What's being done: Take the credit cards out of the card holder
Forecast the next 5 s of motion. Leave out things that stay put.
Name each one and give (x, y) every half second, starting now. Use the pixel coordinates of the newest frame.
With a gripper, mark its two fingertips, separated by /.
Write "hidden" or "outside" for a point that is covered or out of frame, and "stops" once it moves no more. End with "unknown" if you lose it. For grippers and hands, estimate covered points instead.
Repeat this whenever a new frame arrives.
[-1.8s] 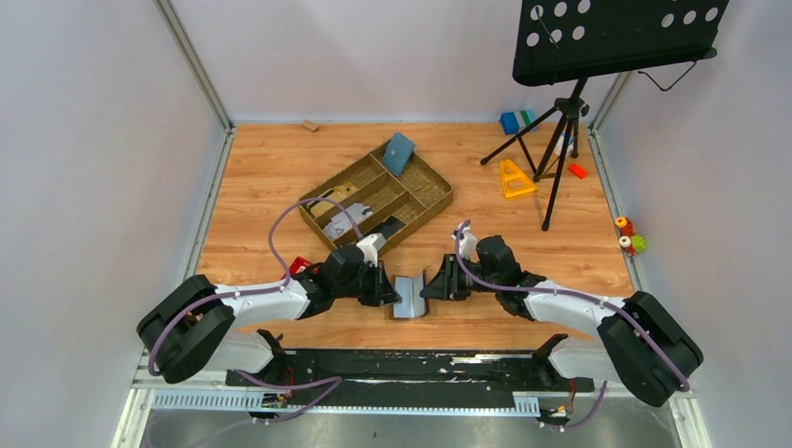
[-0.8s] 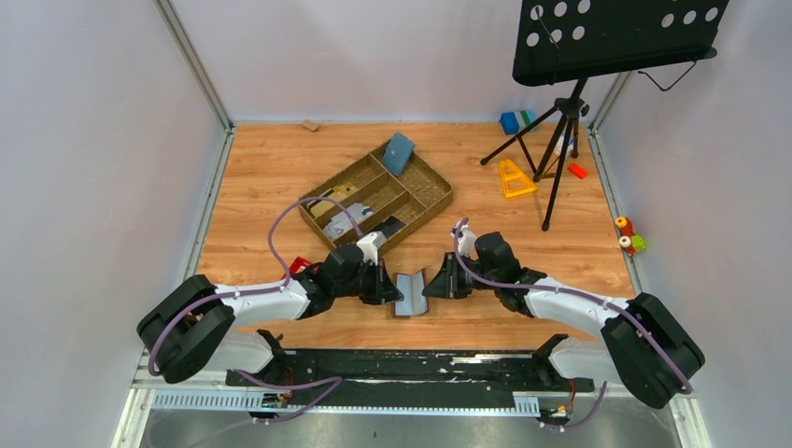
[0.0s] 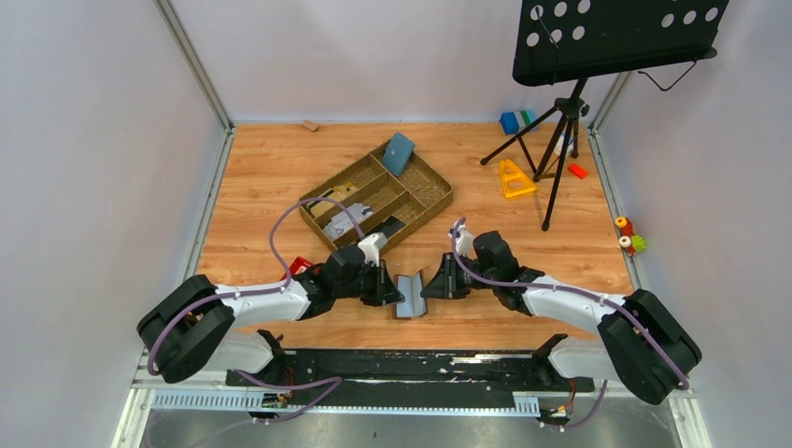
brown card holder with blue sleeves: (411, 296) (410, 296) (412, 297) (417, 297) (424, 295) (429, 295) (425, 299) stops
robot's left gripper: (404, 298)/(404, 298) (404, 299)/(404, 299) (402, 300)/(402, 300) (403, 299)/(403, 299) (409, 297)/(409, 297) (414, 296)/(414, 296) (409, 300)/(411, 300) (398, 295)/(411, 300) (383, 295)/(402, 301) (386, 295)/(403, 300) (398, 297)/(407, 299)
robot's right gripper: (421, 294)/(422, 294) (418, 295)/(419, 295) (426, 298)/(429, 297) (430, 304)/(436, 303) (422, 305)/(435, 303) (422, 305)/(434, 303) (428, 304)/(434, 303) (434, 302)/(435, 302) stops

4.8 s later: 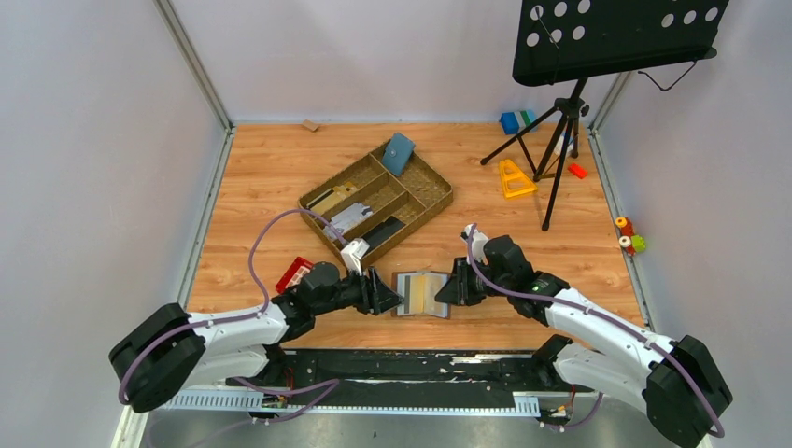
brown card holder with blue sleeves: (421, 295) (422, 295) (420, 296) (422, 290) (425, 287) (430, 286) (426, 283) (401, 285) (372, 293) (357, 300) (355, 302)
gold card with black stripe: (413, 295) (415, 295) (411, 296) (415, 290) (418, 287) (421, 287) (427, 283) (432, 258) (375, 206) (340, 189) (330, 189)
gold card with black stripe: (431, 293) (432, 295) (430, 296) (435, 289) (439, 286) (444, 285) (438, 282) (411, 283) (378, 293) (363, 298) (361, 299)
robot's left gripper: (394, 296)/(405, 299) (408, 300)/(408, 300) (404, 301)/(404, 301) (409, 297)/(409, 297) (412, 295)/(412, 295) (414, 295)/(414, 295) (408, 292)/(408, 292) (389, 287)/(389, 287) (355, 300)/(356, 300) (338, 316)/(339, 316) (336, 319)/(337, 318)
robot's right gripper: (436, 299)/(437, 298) (434, 299)/(439, 298) (447, 287)/(456, 284) (430, 304)/(436, 302) (424, 296)/(428, 295) (427, 291)/(427, 291) (433, 288)/(433, 288) (441, 268)/(441, 268) (381, 210)/(381, 210) (345, 192)/(345, 192) (329, 188)/(329, 188)

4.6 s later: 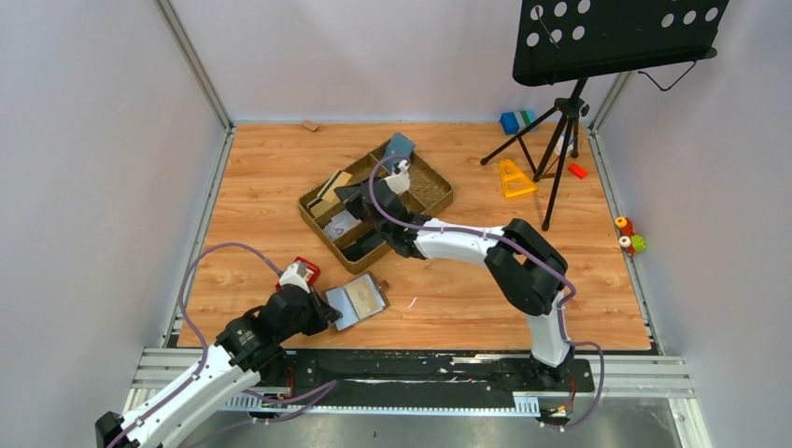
brown card holder with blue sleeves: (355, 301) (354, 302) (355, 304) (359, 305) (371, 305) (389, 299) (405, 287) (410, 281) stops
gold card with black stripe: (361, 298) (361, 300) (361, 301) (366, 302) (379, 303) (399, 299) (416, 286) (421, 280) (427, 280) stops
robot's left gripper: (339, 315)/(340, 315) (336, 318)/(337, 318) (337, 318)/(338, 318) (340, 318)/(340, 318) (354, 316)/(354, 316) (373, 307)/(374, 307) (387, 295)/(388, 295) (393, 289)/(393, 289) stops
robot's right gripper: (338, 189)/(338, 189) (329, 189)/(329, 189) (329, 189)/(330, 191) (331, 185)/(338, 193) (365, 191)/(378, 194) (415, 260)/(434, 250) (436, 292)/(456, 281) (436, 300)/(454, 289) (435, 302)/(450, 292) (449, 287)/(457, 285) (451, 285)/(459, 282)

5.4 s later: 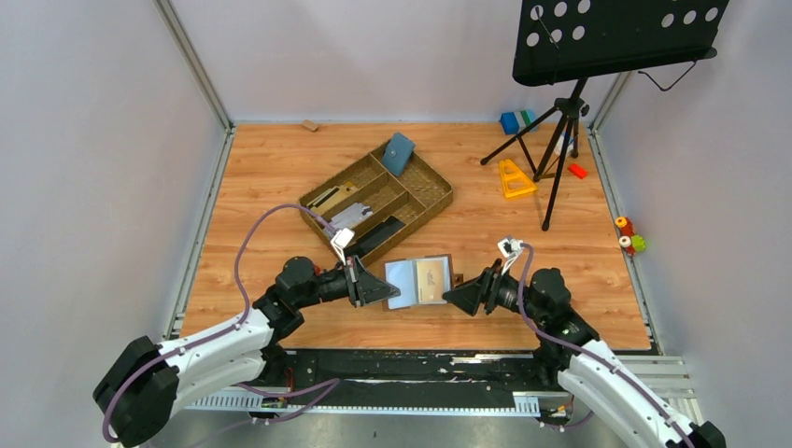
brown card holder with blue sleeves: (418, 282) (418, 282) (418, 283) (419, 281) (422, 283) (428, 289) (430, 292) (431, 295) (433, 298) stops
robot's left gripper: (399, 290)/(399, 290) (399, 290)/(399, 290) (400, 291)/(400, 291) (404, 289)/(404, 289) (410, 291)/(411, 291) (417, 297)/(418, 297) (421, 298)/(421, 298) (425, 299)/(426, 299) stops
robot's right gripper: (444, 295)/(454, 287) (447, 290)/(449, 286) (447, 288)/(447, 288) (446, 285)/(446, 285) (444, 287)/(444, 287) (449, 293)/(449, 293) (442, 298)/(450, 296) stops

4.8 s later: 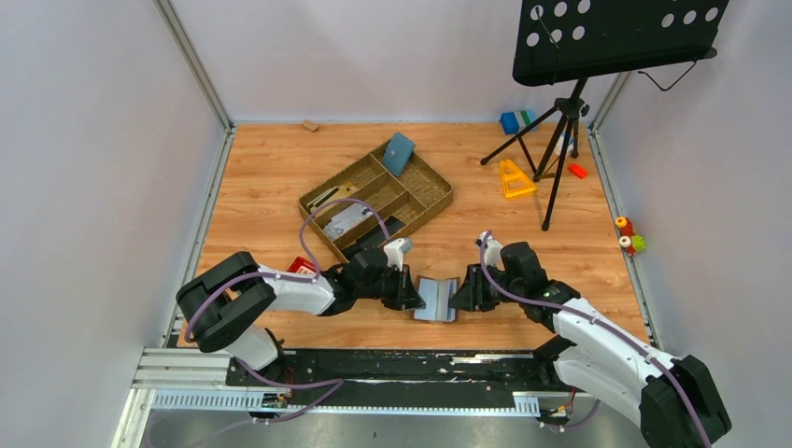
gold card with black stripe: hidden hidden hidden hidden (429, 302) (424, 303) (420, 303) (419, 299) (419, 295) stops
robot's left gripper: (425, 305)/(425, 305) (429, 305)/(430, 305) (434, 304)/(436, 305) (429, 300)/(443, 306) (425, 303)/(441, 308) (428, 308)/(429, 308) (423, 306)/(423, 306) (420, 302)/(420, 302) (423, 296)/(424, 296) (424, 295)/(424, 295) (416, 297)/(416, 297)
robot's right gripper: (449, 304)/(453, 303) (445, 306)/(450, 304) (442, 309)/(449, 307) (445, 306)/(447, 306) (444, 307)/(446, 306) (442, 308)/(447, 306) (452, 297)/(465, 294) (442, 296)/(452, 291) (435, 297)/(444, 294) (435, 292)/(441, 289) (450, 282)/(458, 277)

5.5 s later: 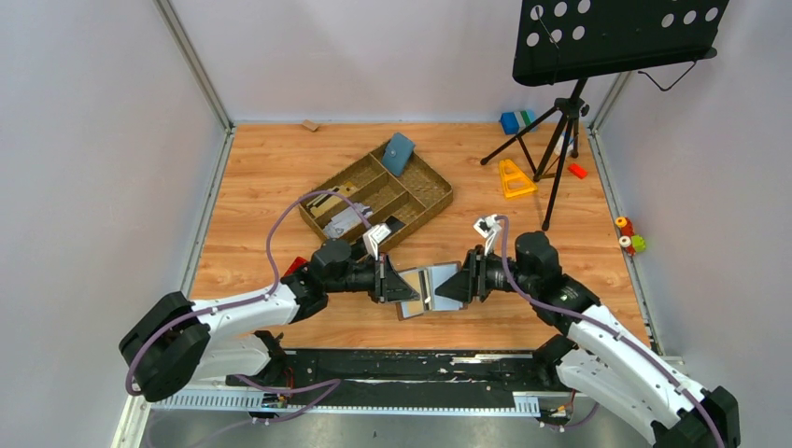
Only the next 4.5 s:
brown card holder with blue sleeves: (429, 290) (428, 288) (427, 287) (431, 286) (434, 286) (429, 286) (418, 288) (388, 291) (371, 301) (366, 304)
gold card with black stripe: (415, 292) (416, 291) (417, 290) (419, 289) (421, 288) (428, 286) (439, 280) (405, 229) (364, 189) (340, 179)
robot's left gripper: (418, 295)/(418, 295) (421, 293)/(421, 293) (423, 293)/(423, 293) (424, 292)/(424, 292) (424, 293)/(424, 293) (418, 288)/(418, 288) (409, 293)/(409, 293) (381, 297)/(383, 297) (356, 304)/(357, 303) (354, 312)/(356, 312)
robot's right gripper: (436, 291)/(440, 288) (431, 291)/(436, 289) (432, 290)/(435, 288) (431, 290)/(432, 289) (430, 290)/(430, 290) (440, 282)/(440, 282) (447, 282)/(447, 282) (416, 231)/(416, 231) (363, 183)/(363, 183) (340, 180)/(340, 180)

